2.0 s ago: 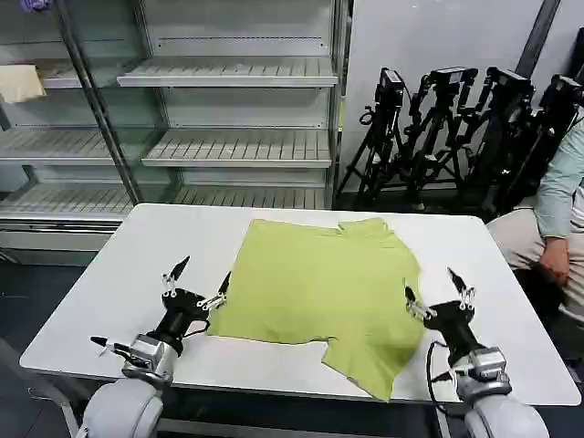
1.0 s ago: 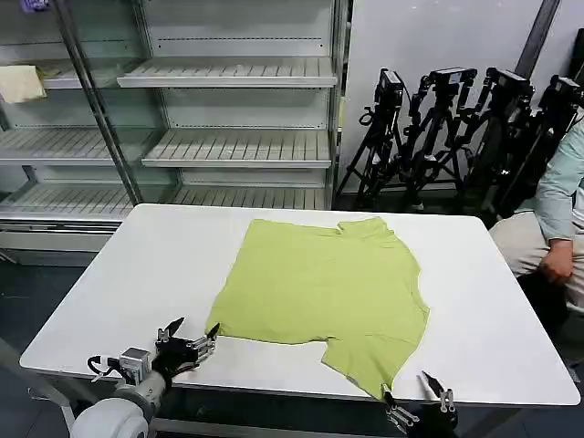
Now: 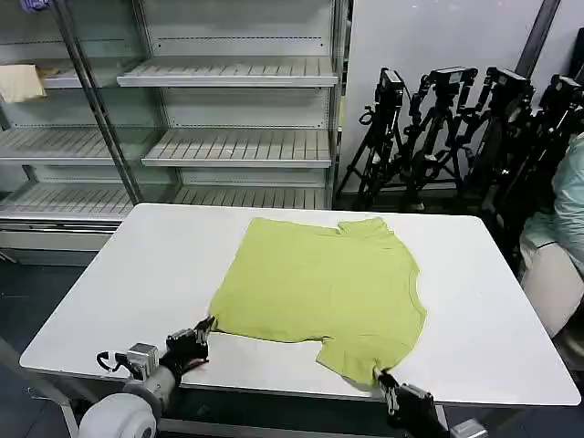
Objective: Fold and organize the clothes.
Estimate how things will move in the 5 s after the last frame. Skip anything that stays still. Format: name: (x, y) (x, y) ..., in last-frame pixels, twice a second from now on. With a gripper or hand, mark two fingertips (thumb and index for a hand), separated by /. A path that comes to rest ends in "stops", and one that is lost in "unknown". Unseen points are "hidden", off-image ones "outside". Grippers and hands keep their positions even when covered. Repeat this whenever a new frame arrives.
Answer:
lime green T-shirt: (324, 290) (324, 282) (324, 273) (324, 267) (325, 268) (324, 270) (325, 289) (317, 309) stops
seated person's hand: outside outside outside (534, 272)/(548, 287) (524, 257)/(536, 272) (557, 232)/(575, 247) (556, 225)/(573, 239) (556, 221)/(574, 234) (556, 217)/(574, 230) outside outside
robot's left gripper: (213, 308)/(213, 308) (223, 269)/(224, 269) (215, 258)/(242, 259) (212, 265)/(240, 268) (228, 281)/(228, 281) (231, 289)/(231, 289) (223, 316)/(223, 316) (190, 325)/(224, 336) (203, 275)/(233, 284) (211, 248)/(237, 253) (220, 252)/(221, 252)
robot's right gripper: (377, 358)/(377, 358) (390, 302)/(390, 302) (378, 277)/(408, 269) (389, 284)/(420, 276) (414, 315)/(414, 315) (414, 324)/(414, 324) (417, 347)/(417, 347) (402, 359)/(438, 348) (390, 281)/(423, 275) (365, 246)/(392, 241) (366, 241)/(366, 241)

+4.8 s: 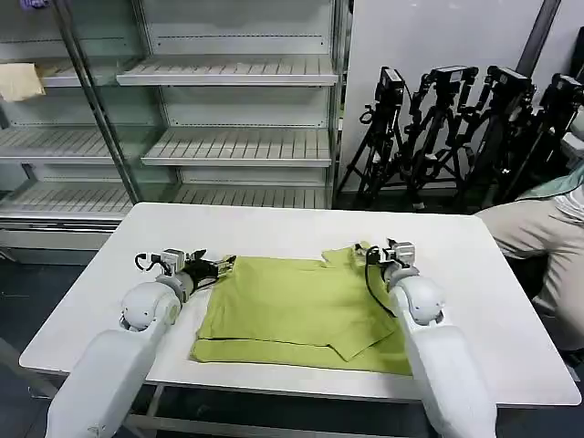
lime green T-shirt: (315, 313) (314, 312) (313, 311) (311, 314) (308, 322) (308, 327) (308, 328) (308, 328) (308, 328) (307, 328) (250, 319)
robot's left gripper: (208, 248)/(233, 253) (223, 254)/(223, 254) (227, 256)/(227, 256) (224, 256)/(224, 256) (216, 270)/(216, 270) (196, 287)/(226, 292) (193, 299)/(224, 304) (214, 311)/(216, 311) (222, 314)/(222, 314) (215, 306)/(215, 306) (154, 279)/(154, 279)
robot's right gripper: (355, 241)/(381, 237) (362, 244)/(362, 244) (360, 242)/(360, 242) (371, 238)/(371, 238) (376, 269)/(376, 269) (369, 295)/(402, 287) (381, 302)/(414, 295) (384, 310)/(418, 302) stops

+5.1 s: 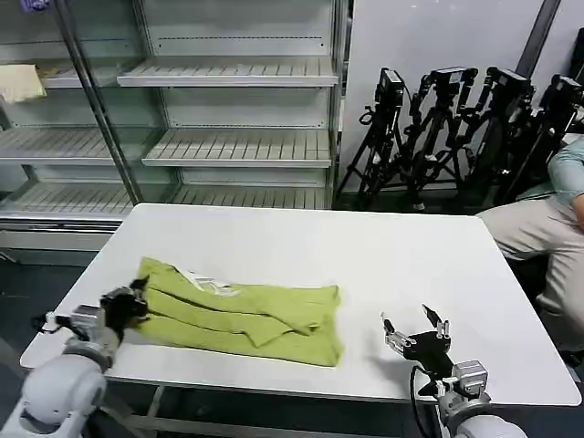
lime green T-shirt: (238, 317) (249, 317) (272, 319) (275, 321) (276, 322) (276, 322) (275, 322) (212, 311) (171, 300) (188, 295) (238, 293)
seated person's hand: outside outside (580, 226)/(576, 240) (559, 261)/(569, 276) (552, 276)/(568, 292) (551, 275)/(567, 292) (545, 270)/(559, 286) (544, 258)/(560, 274) (563, 238)/(575, 250) (572, 229)/(582, 241) (571, 230)/(582, 243)
robot's left gripper: (142, 272)/(142, 272) (207, 268)/(207, 268) (291, 283)/(292, 283) (291, 274)/(323, 288) (231, 274)/(263, 281) (237, 305)/(238, 305) (235, 309)/(235, 309) (183, 295)/(183, 295) (112, 258)/(112, 258) (236, 285)/(236, 285) (276, 276)/(276, 276)
robot's right gripper: (385, 312)/(419, 305) (386, 312)/(420, 305) (394, 307)/(430, 300) (395, 306)/(431, 298) (391, 304)/(427, 296) (392, 304)/(427, 296) (392, 304)/(428, 296) (392, 301)/(429, 293) (389, 300)/(425, 293) (391, 298)/(427, 291) (399, 294)/(436, 287)

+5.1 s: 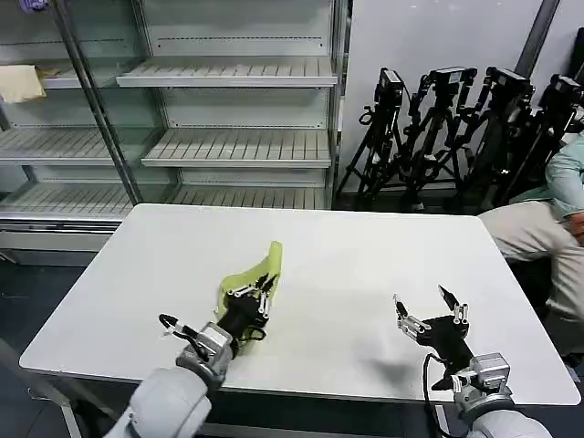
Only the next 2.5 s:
lime green T-shirt: (248, 293) (180, 278) (176, 301) (216, 308) (261, 302) (281, 312)
robot's left gripper: (273, 274)/(273, 274) (171, 243)/(171, 243) (176, 263)/(176, 264) (255, 288)/(256, 288) (286, 260)/(319, 274) (227, 234)/(261, 244)
robot's right gripper: (398, 294)/(435, 286) (394, 291)/(431, 284) (398, 295)/(435, 288) (406, 291)/(444, 283) (407, 275)/(444, 266) (400, 270)/(436, 261)

